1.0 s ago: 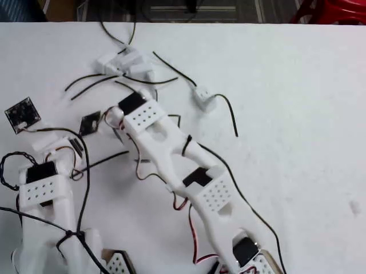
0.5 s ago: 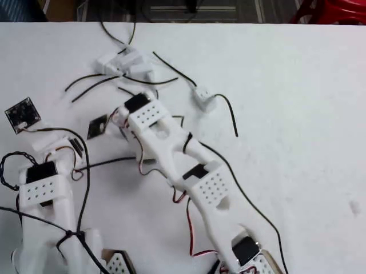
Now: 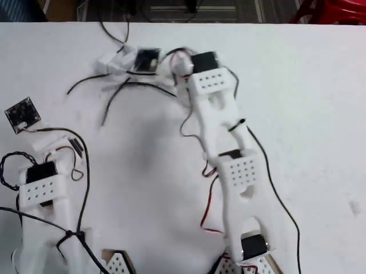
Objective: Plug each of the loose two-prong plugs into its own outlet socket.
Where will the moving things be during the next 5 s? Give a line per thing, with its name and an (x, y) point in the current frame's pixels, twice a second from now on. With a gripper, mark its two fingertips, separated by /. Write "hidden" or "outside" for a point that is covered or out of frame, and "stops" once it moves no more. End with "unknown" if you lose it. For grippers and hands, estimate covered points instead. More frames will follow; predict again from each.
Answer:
left gripper: (63, 151)/(70, 148) (64, 150)/(71, 147) (65, 138)/(74, 135) (56, 111)/(68, 106) (49, 138)/(64, 133) (43, 164)/(60, 159) (53, 173)/(68, 169) (81, 170)/(89, 171) (93, 187)/(101, 189) (96, 196)/(104, 197) (96, 198)/(104, 199)
right gripper: (189, 97)/(205, 92) (201, 87)/(218, 86) (221, 58)/(240, 58) (245, 54)/(268, 41) (259, 137)/(284, 125) (273, 220)/(299, 209) (273, 222)/(298, 213) (250, 159)/(272, 155) (235, 179)/(252, 176) (232, 191)/(247, 187) (231, 193)/(246, 190)

